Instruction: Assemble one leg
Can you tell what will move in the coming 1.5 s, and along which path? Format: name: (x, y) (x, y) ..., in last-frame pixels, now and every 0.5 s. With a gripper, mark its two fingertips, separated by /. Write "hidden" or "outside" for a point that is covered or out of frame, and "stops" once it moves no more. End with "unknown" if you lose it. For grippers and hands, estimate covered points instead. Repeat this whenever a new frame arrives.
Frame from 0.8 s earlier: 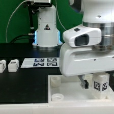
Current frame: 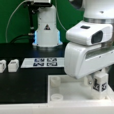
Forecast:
white table leg with tags: (100, 85) (100, 85) (97, 85) (88, 84)
white square tabletop: (79, 90) (79, 90) (76, 89) (67, 86)
gripper: (94, 84)/(101, 81) (94, 83)/(103, 81) (94, 81)/(105, 83) (84, 80)/(94, 83)

